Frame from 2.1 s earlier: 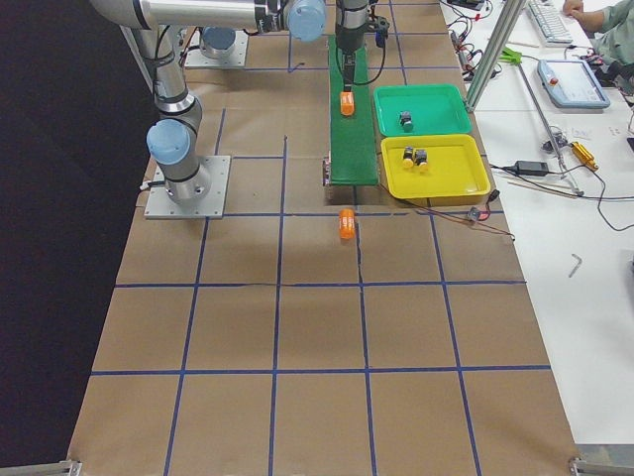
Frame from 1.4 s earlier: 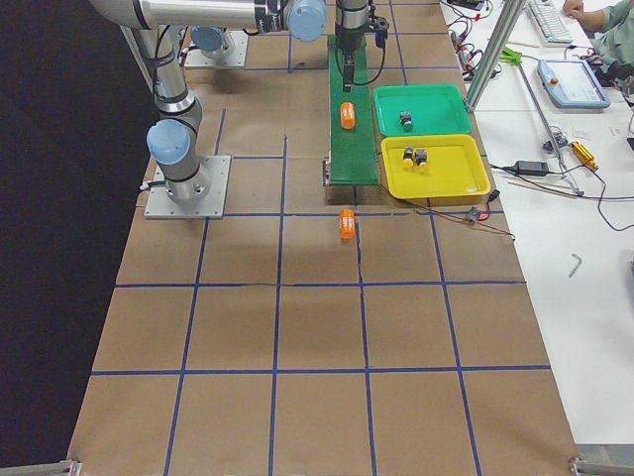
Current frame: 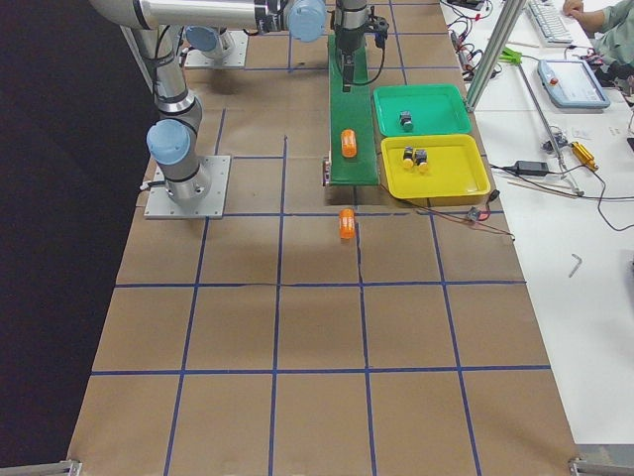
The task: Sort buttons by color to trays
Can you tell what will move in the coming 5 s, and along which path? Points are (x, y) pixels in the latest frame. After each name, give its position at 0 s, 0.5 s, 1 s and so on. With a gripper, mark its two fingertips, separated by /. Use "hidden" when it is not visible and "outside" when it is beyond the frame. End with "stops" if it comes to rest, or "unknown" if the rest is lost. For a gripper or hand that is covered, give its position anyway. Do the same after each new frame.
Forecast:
orange cylinder: (349, 143) (349, 154) (349, 165) (350, 177) (363, 200) (371, 211) stops
black button with green cap: hidden hidden hidden (348, 78) (348, 85) (349, 92) (350, 100) (350, 112) (351, 122) (352, 128) (356, 132)
robot's left gripper: (354, 41)/(334, 41) (346, 10)/(326, 13) outside outside outside stops
robot's right gripper: (345, 71)/(346, 91) (343, 72)/(344, 92) (335, 81)/(336, 101) (332, 78)/(340, 98) (328, 79)/(348, 94) (328, 82)/(352, 93) (335, 98)/(362, 102) (343, 113)/(369, 116) (339, 118)/(364, 120) (343, 132)/(360, 132) (348, 142)/(359, 142)

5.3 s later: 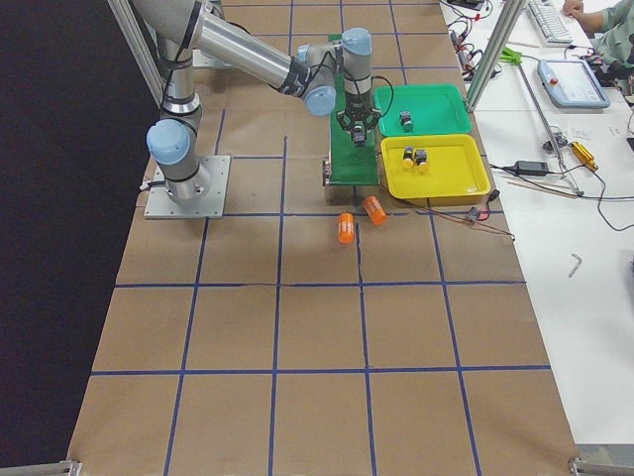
black button with green cap: (359, 135) (376, 113) (396, 109) (416, 106) (431, 106) (426, 118) stops
robot's right gripper: (353, 138)/(364, 138) (371, 117)/(383, 116) (396, 108)/(408, 109) (421, 99)/(432, 99) (424, 111)/(435, 109) (418, 103)/(442, 99) (405, 72)/(432, 76) (383, 58)/(400, 75) (360, 49)/(366, 68) (332, 58)/(334, 79) (328, 60)/(329, 79)

